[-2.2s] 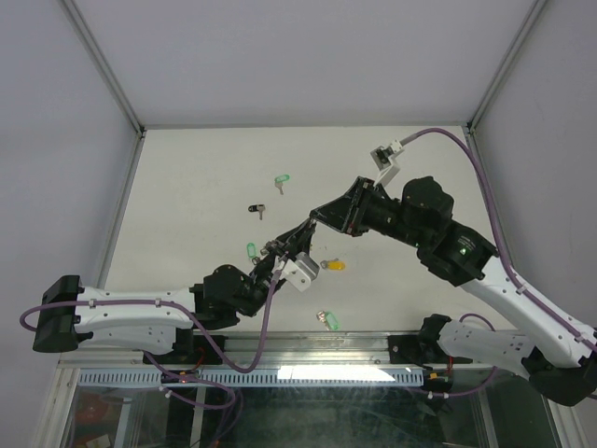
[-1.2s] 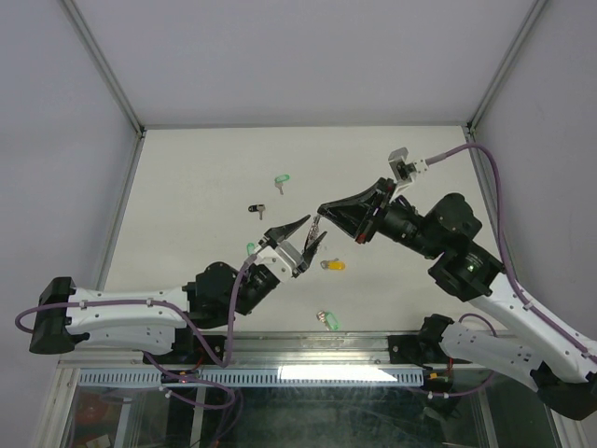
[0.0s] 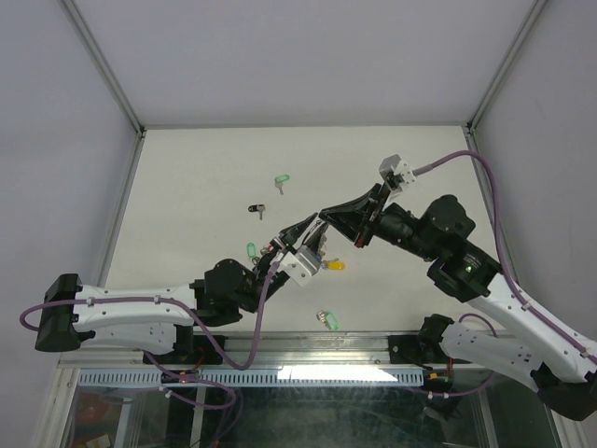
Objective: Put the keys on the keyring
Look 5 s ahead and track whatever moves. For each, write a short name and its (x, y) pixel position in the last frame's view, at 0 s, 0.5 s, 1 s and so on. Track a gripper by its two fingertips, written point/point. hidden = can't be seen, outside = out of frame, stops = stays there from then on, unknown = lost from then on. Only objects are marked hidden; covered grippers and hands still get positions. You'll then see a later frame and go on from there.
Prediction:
large keyring with keys: (316, 233) (316, 233) (315, 233) (315, 231) (315, 231) (315, 231) (315, 231) (314, 231) (314, 230) (311, 226) (294, 219)
robot's left gripper: (319, 214)/(326, 222) (322, 216)/(324, 219) (322, 216)/(324, 219) (322, 216)/(324, 219) (321, 216)/(324, 218) (320, 214)/(325, 219) (321, 214)/(325, 218) (321, 214)/(325, 219) (322, 216)/(324, 218) (323, 217)/(324, 219) (292, 198)/(294, 200)
robot's right gripper: (320, 211)/(320, 211) (320, 211)/(320, 211) (319, 213)/(327, 202) (327, 204)/(332, 200) (323, 207)/(324, 206) (322, 209)/(322, 209) (322, 210)/(322, 210) (321, 210)/(321, 210) (320, 210)/(322, 208) (341, 197)/(350, 192) (343, 205)/(353, 203)

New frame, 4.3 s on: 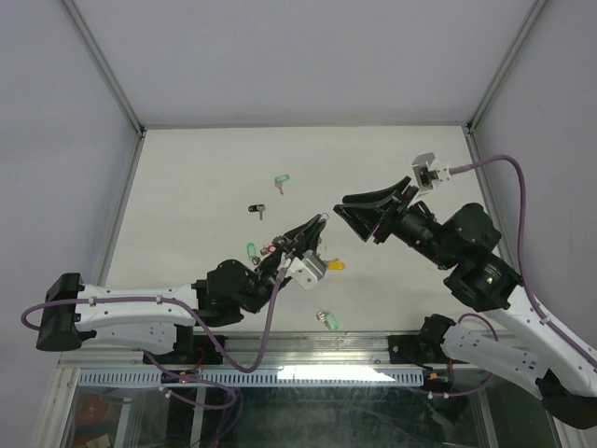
large keyring with keys: (314, 230) (306, 221) (275, 215) (261, 213) (261, 215) (262, 215) (263, 217) stops
key with green tag: (327, 320) (327, 320) (327, 320) (327, 320) (327, 320) (327, 316) (327, 307) (326, 297) (326, 290) stops
robot's left gripper: (323, 217)/(324, 219) (313, 209)/(315, 211) (269, 196)/(271, 197) (267, 204)/(268, 205) (267, 204)/(269, 205) (267, 204)/(268, 205) (263, 205)/(265, 207) (267, 207)/(268, 208) (273, 211)/(274, 212) stops
robot's right gripper: (335, 203)/(342, 196) (334, 193)/(344, 190) (337, 244)/(346, 243) (322, 308)/(332, 304) (323, 322)/(329, 320) (317, 318)/(329, 313) (321, 279)/(334, 270) (325, 282)/(337, 281) (330, 285)/(338, 291) (326, 283)/(332, 291) (326, 281)/(330, 286)

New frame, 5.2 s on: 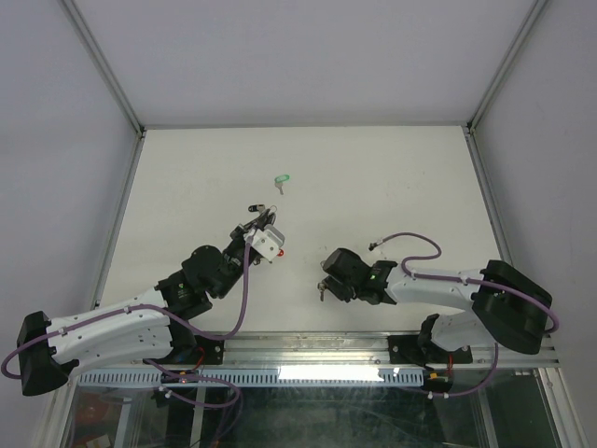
large keyring with keys: (265, 220) (265, 220) (266, 220) (279, 231) (288, 231) (290, 223) stops
key with green tag: (326, 289) (324, 288) (327, 277) (338, 240) (336, 224) (326, 226) (316, 228) stops
robot's left gripper: (271, 211)/(273, 212) (271, 211)/(273, 212) (271, 211)/(273, 212) (282, 216)/(284, 217) (302, 223)/(302, 225) (305, 215)/(305, 216) stops
robot's right gripper: (325, 281)/(329, 285) (325, 283)/(326, 284) (328, 268)/(328, 268) (343, 233)/(343, 233) (342, 220)/(342, 220) (330, 219)/(330, 219) (321, 220)/(321, 220) (316, 217)/(316, 217) (315, 216)/(315, 216) (315, 214)/(315, 214) (314, 220)/(314, 220)

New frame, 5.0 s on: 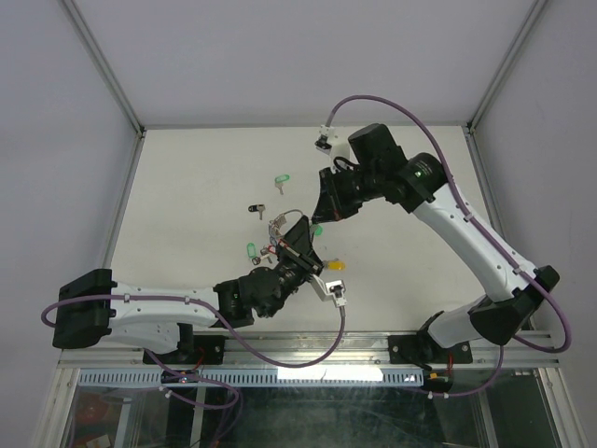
large keyring with keys: (288, 224) (288, 225) (289, 225) (290, 225) (291, 225) (292, 224) (293, 222) (296, 225) (302, 236) (299, 231) (302, 231)
robot's right gripper: (314, 220)/(314, 220) (316, 221)/(316, 221) (318, 216)/(318, 216) (320, 216)/(320, 216) (323, 216)/(323, 216) (326, 220)/(326, 220) (322, 219)/(322, 219) (321, 213)/(327, 211) (344, 198)/(353, 188) (328, 181)/(336, 176) (305, 207)/(310, 203)

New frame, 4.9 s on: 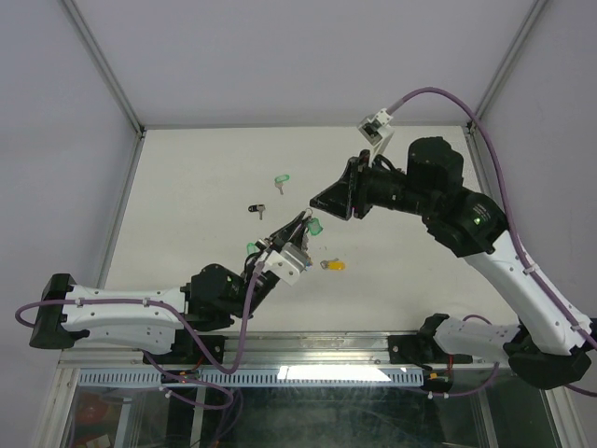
large keyring with keys: (301, 231) (302, 231) (303, 225) (304, 218) (304, 216) (301, 229) (307, 224) (311, 225) (312, 231) (344, 193) (360, 197)
key with green tag: (314, 226) (311, 226) (311, 222) (311, 218) (308, 219) (303, 231) (302, 240) (304, 246) (306, 252) (331, 217) (355, 221)
robot's left gripper: (307, 213)/(309, 215) (308, 215)/(310, 216) (298, 210)/(311, 220) (296, 214)/(305, 221) (300, 217)/(301, 218) (304, 220)/(305, 221) (300, 225)/(302, 226) (306, 230)/(307, 232) (306, 232)/(310, 236) (250, 209)/(287, 236) (239, 194)/(277, 208)
robot's right gripper: (311, 200)/(318, 195) (304, 209)/(305, 209) (311, 199)/(311, 199) (317, 190)/(317, 190) (318, 191)/(318, 191) (300, 212)/(303, 205) (334, 217)/(342, 202) (324, 214)/(332, 197) (319, 210)/(319, 210) (361, 174)/(361, 174) (375, 189)/(375, 189)

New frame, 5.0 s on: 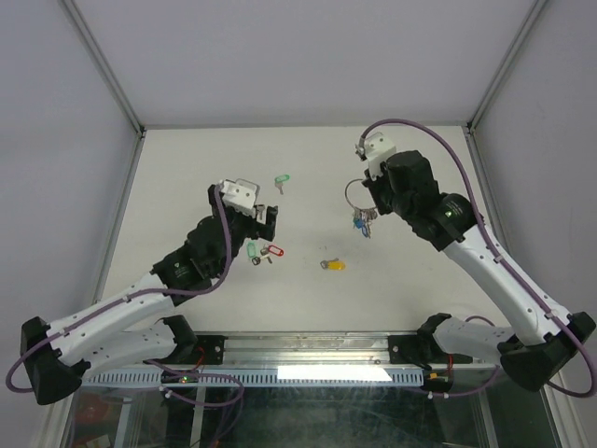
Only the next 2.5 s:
large keyring with keys: (361, 198) (380, 203) (402, 203) (423, 203) stops
key with green tag: (356, 221) (363, 222) (382, 212) (401, 202) stops
robot's left gripper: (240, 193)/(277, 207) (257, 215)/(288, 232) (247, 213)/(280, 225) (237, 213)/(270, 222) (212, 214)/(245, 213) (184, 211)/(219, 207)
robot's right gripper: (376, 189)/(376, 189) (399, 200)/(399, 200) (403, 194)/(403, 194) (430, 189)/(445, 198) (412, 159)/(438, 172) (400, 192)/(429, 195)

